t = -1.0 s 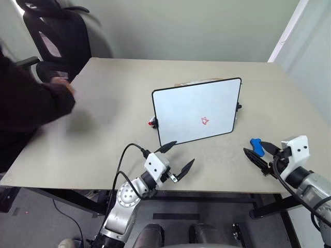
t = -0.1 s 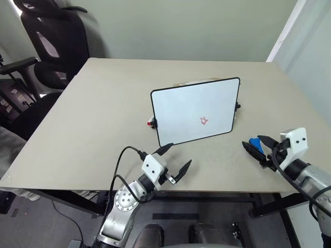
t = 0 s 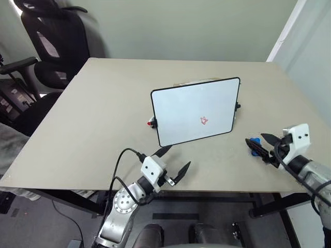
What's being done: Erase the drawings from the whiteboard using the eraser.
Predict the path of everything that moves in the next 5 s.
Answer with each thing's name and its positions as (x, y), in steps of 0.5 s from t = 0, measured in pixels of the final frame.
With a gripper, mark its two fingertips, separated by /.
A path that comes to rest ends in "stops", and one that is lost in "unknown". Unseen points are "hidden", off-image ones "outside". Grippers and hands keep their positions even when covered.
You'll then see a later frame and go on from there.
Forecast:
blue bone-shaped eraser: (257, 147) (257, 147) (257, 147) (256, 146) (254, 140) (241, 127) (230, 126) (210, 125) (202, 127) (204, 130) (204, 126)
left gripper: (172, 145)/(191, 161) (172, 147)/(190, 163) (171, 148)/(190, 164) (170, 145)/(189, 161) (168, 142)/(188, 158) (164, 138)/(185, 154) (161, 135)/(182, 150) (164, 137)/(184, 153) stops
right gripper: (245, 138)/(261, 134) (248, 145)/(257, 144) (252, 148)/(257, 146) (251, 147)/(256, 144) (249, 141)/(254, 138) (237, 128)/(243, 125) (225, 127)/(232, 124) (206, 126)/(212, 124) (198, 129)/(204, 125) (200, 132)/(206, 128) (200, 128)/(206, 125)

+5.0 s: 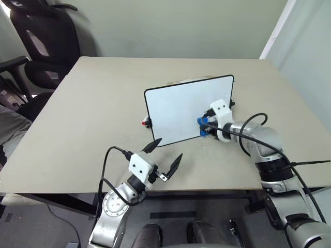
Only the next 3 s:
blue bone-shaped eraser: (204, 126) (204, 121) (207, 123) (218, 107) (230, 120) (244, 135) (255, 147)
right gripper: (200, 128)/(206, 125) (200, 123)/(206, 119) (203, 125)/(209, 122) (213, 110)/(220, 106) (225, 121)/(232, 118) (239, 134)/(247, 132) (254, 144)/(268, 138)

